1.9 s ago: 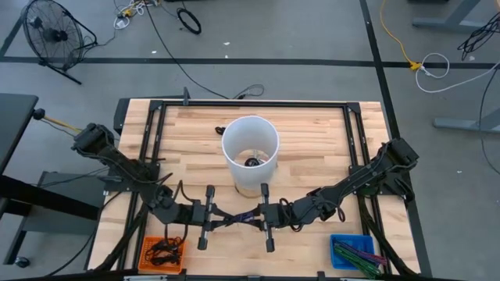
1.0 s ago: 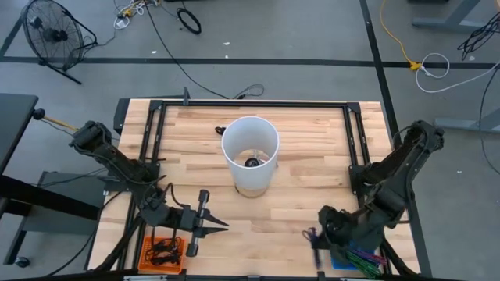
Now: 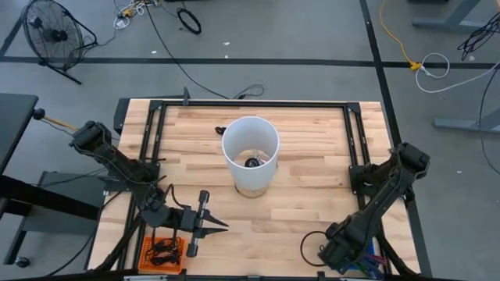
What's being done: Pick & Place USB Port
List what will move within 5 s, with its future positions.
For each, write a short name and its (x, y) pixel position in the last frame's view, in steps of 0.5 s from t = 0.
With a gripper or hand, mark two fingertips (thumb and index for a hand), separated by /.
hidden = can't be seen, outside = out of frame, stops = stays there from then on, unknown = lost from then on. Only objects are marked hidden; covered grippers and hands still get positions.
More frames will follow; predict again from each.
robot's left gripper: (228, 227)/(228, 230) (228, 227)/(228, 230) (229, 227)/(228, 230) (229, 227)/(228, 230) (226, 227)/(225, 231) (207, 176)/(208, 178) (199, 140)/(200, 142) (210, 139)/(210, 140) (218, 134)/(219, 139) (226, 131)/(228, 141) (225, 127)/(228, 136)
robot's right gripper: (357, 256)/(358, 256) (355, 258)/(356, 258) (348, 259)/(354, 252) (349, 249)/(354, 243) (342, 245)/(347, 239) (310, 238)/(314, 231) (296, 233)/(299, 226) (292, 231)/(295, 224) (286, 230)/(289, 222) (284, 232)/(286, 224) (282, 232)/(284, 224)

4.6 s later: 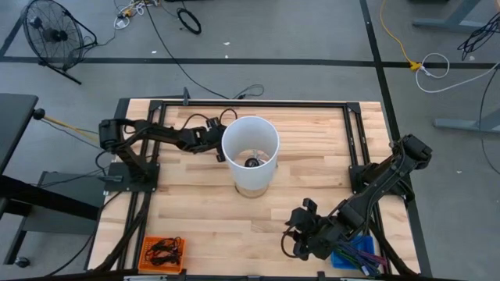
black cable with red tie: hidden hidden hidden hidden hidden (186, 199) (167, 243) (161, 249) (160, 250) (160, 251) hidden
robot's left gripper: (226, 132)/(229, 141) (225, 127)/(228, 135) (225, 129)/(228, 137) (228, 136)/(228, 136) (210, 148)/(210, 149) (181, 201)/(181, 202) (161, 247)/(161, 247) (152, 255)/(152, 255) (152, 255)/(153, 258) (174, 245)/(175, 250) (201, 226)/(202, 230)
robot's right gripper: (283, 232)/(285, 225) (281, 232)/(283, 224) (280, 232)/(281, 224) (279, 231)/(281, 222) (280, 231)/(281, 222) (280, 231)/(281, 223) (279, 229)/(279, 220) (278, 228)/(279, 219) (278, 228)/(279, 219) (276, 230)/(276, 221) (275, 241)/(275, 232)

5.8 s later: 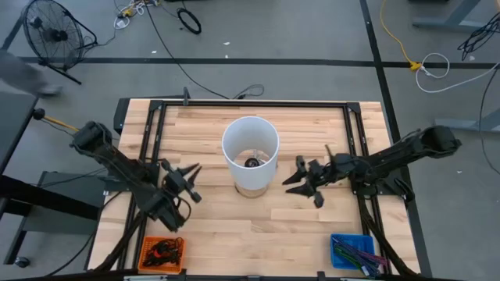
passer-by's hand: outside outside (197, 72)/(193, 78) (352, 91)/(349, 99) outside outside outside outside outside outside outside
robot's left gripper: (200, 164)/(202, 167) (196, 143)/(198, 145) (194, 137)/(196, 138) (198, 155)/(200, 157) (196, 168)/(198, 169) (195, 164)/(196, 165) (195, 159)/(195, 159) (195, 152)/(195, 152) (194, 147)/(194, 147) stops
robot's right gripper: (284, 191)/(282, 184) (306, 173)/(302, 167) (303, 169)/(300, 163) (302, 169)/(299, 163) (317, 157)/(314, 151) (355, 153)/(351, 145) (361, 154)/(357, 145) (320, 169)/(319, 161) (313, 160)/(313, 153) (312, 156)/(313, 149) (312, 155)/(313, 149)

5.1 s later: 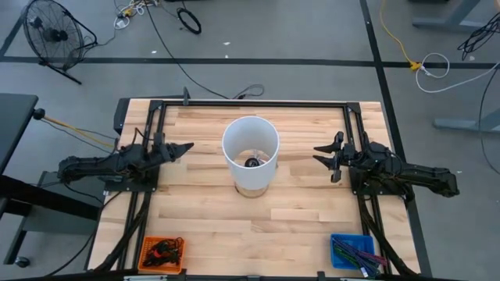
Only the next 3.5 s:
robot's left gripper: (194, 144)/(194, 144) (196, 155)/(197, 158) stops

